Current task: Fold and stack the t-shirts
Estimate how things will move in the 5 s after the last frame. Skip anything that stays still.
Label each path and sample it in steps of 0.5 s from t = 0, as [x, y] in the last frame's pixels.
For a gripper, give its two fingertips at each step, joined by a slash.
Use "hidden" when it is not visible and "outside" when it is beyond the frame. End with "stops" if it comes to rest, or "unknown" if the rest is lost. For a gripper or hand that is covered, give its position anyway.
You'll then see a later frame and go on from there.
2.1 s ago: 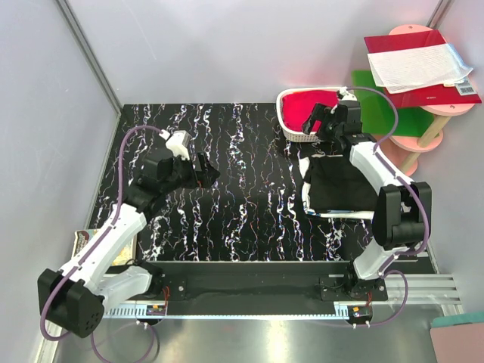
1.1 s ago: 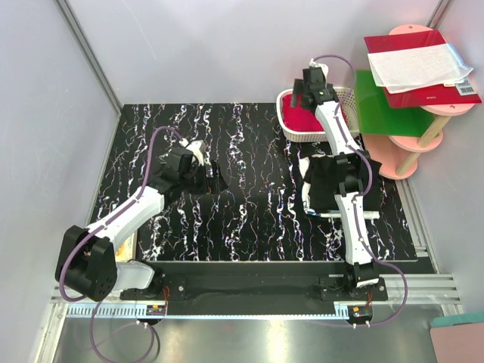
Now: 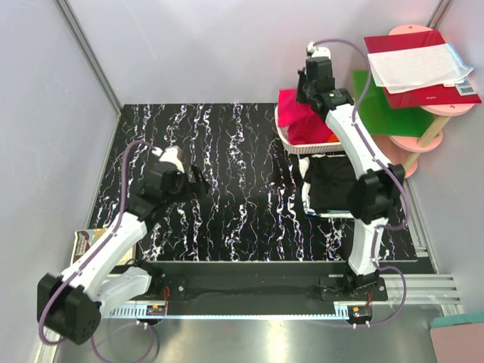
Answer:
pink-red t-shirt: [306, 118] [235, 137] [208, 172] [226, 174] [226, 174] [228, 174] [231, 183] [185, 194] [144, 185] [121, 181] [203, 190]
robot's left gripper: [185, 189]/[209, 185] [153, 181]/[178, 171] [145, 187]/[171, 175] [192, 193]/[216, 189] [202, 191]/[217, 190] [210, 164]/[210, 164] [221, 156]/[221, 156] [144, 157]/[144, 157] [77, 143]/[77, 143] [152, 119]/[152, 119] [272, 187]/[272, 187]
robot's right gripper: [301, 92]/[301, 92] [227, 122]/[227, 122] [218, 134]/[221, 133] [242, 152]/[266, 146] [250, 148]/[275, 143] [254, 156]/[279, 151] [266, 152]/[293, 151] [270, 149]/[297, 149] [276, 153]/[302, 154] [279, 158]/[305, 159] [297, 153]/[324, 158]

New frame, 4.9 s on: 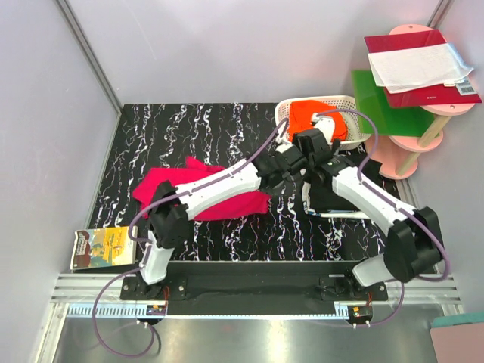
pink-red t-shirt: [200, 191] [226, 178] [276, 190] [205, 169] [172, 184] [172, 184] [172, 184] [172, 184] [201, 181] [218, 181] [219, 181]
robot's left gripper: [269, 190]/[269, 190] [241, 134]/[241, 134] [310, 154]/[310, 154] [147, 107]/[147, 107] [147, 155]/[175, 147] [186, 170]/[208, 166] [197, 178]/[212, 175] [201, 177]/[201, 177] [231, 153]/[231, 153] [219, 164]/[226, 165] [192, 190]/[217, 192]
robot's right gripper: [295, 154]/[322, 159] [296, 153]/[322, 158] [331, 133]/[358, 145] [322, 138]/[348, 148] [310, 149]/[336, 156] [304, 151]/[329, 157] [304, 151]/[329, 157] [304, 152]/[329, 158] [301, 155]/[326, 161] stops

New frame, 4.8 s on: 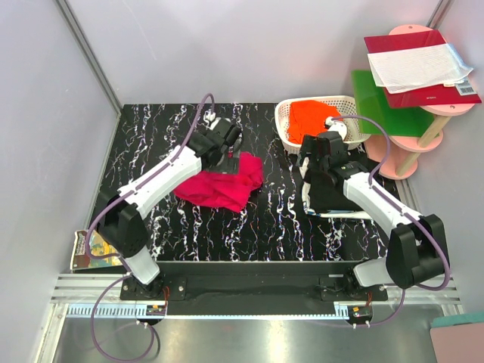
pink-red t-shirt: [219, 181] [219, 181] [220, 180] [222, 180] [222, 180] [223, 179] [204, 166] [225, 206] [224, 203] [218, 194] [217, 194]
robot's left gripper: [203, 168]/[229, 170] [181, 213]/[206, 212] [208, 184]/[234, 186] [219, 161]/[246, 165] [213, 173]/[238, 178] [223, 186]/[223, 186] [195, 120]/[195, 120] [259, 138]/[259, 138] [161, 101]/[161, 101] [172, 152]/[197, 150] [220, 193]/[244, 197]
robot's right gripper: [301, 156]/[325, 162] [299, 164]/[323, 169] [298, 165]/[322, 170] [298, 165]/[322, 171] [298, 165]/[321, 171] [298, 165]/[321, 170] [294, 164]/[317, 169] [291, 164]/[314, 169] [291, 168]/[314, 173] [291, 170]/[314, 175] [278, 186]/[298, 190]

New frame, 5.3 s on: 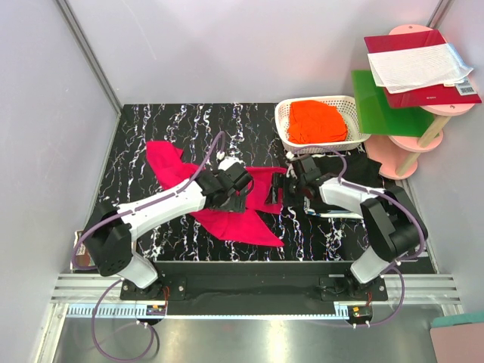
pink-red t-shirt: [216, 194] [215, 191] [212, 186] [221, 175] [241, 168] [220, 175] [208, 183] [206, 195] stops
robot's left gripper: [212, 204]/[237, 207] [223, 213]/[249, 218] [253, 235]/[270, 242] [223, 233]/[223, 233] [172, 166]/[172, 166] [135, 145]/[135, 145] [99, 122]/[99, 122] [144, 145]/[144, 145] [149, 149]/[149, 149] [150, 154]/[150, 154] [151, 154]/[151, 154]
robot's right gripper: [266, 203]/[283, 205] [268, 203]/[268, 203] [270, 147]/[270, 147] [284, 132]/[284, 132] [296, 124]/[296, 124] [305, 132]/[305, 132] [292, 117]/[292, 117] [265, 165]/[288, 163] [250, 194]/[267, 187] [243, 227]/[261, 217] [228, 217]/[246, 207]

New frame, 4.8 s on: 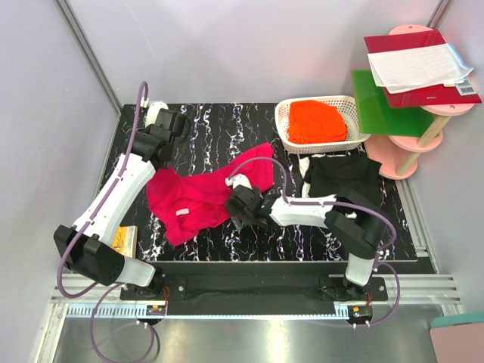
pink-red t-shirt: [206, 195] [203, 196] [200, 190] [206, 173] [195, 192] [204, 196] [210, 191] [213, 181] [213, 178] [211, 179] [207, 178]
robot's left gripper: [151, 154]/[151, 154] [149, 155]/[149, 155] [140, 135]/[140, 135] [80, 147]/[80, 147] [7, 157]/[7, 157] [146, 99]/[146, 99] [132, 120]/[132, 120] [142, 116]/[142, 116] [140, 110]/[140, 110] [147, 148]/[147, 148] [87, 131]/[87, 131]
robot's right gripper: [238, 220]/[256, 211] [232, 208]/[232, 208] [250, 172]/[250, 172] [315, 134]/[315, 134] [336, 140]/[336, 140] [295, 125]/[295, 125] [273, 128]/[273, 128] [272, 119]/[272, 119] [276, 113]/[276, 113] [275, 134]/[275, 134] [291, 112]/[291, 112]

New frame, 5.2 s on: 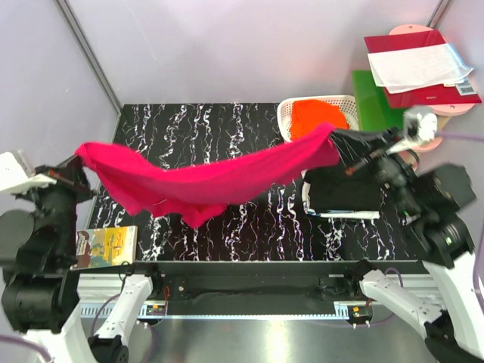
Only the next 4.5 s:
pink-red t-shirt: [206, 178] [205, 186] [202, 189] [207, 189] [207, 189] [206, 196] stops
robot's left gripper: [78, 153]/[78, 153] [2, 84]/[2, 84] [142, 99]/[142, 99] [140, 114]/[140, 114] [137, 132]/[137, 132] [130, 163]/[130, 163] [118, 184]/[144, 180] [125, 171]/[136, 169] [151, 170]/[151, 170] [158, 177]/[158, 177]
robot's right gripper: [328, 126]/[328, 126] [317, 103]/[317, 103] [266, 127]/[266, 127] [263, 122]/[263, 122] [265, 127]/[265, 127] [273, 145]/[273, 145] [274, 156]/[281, 156] [271, 152]/[291, 151] [265, 149]/[265, 149] [266, 156]/[266, 156]

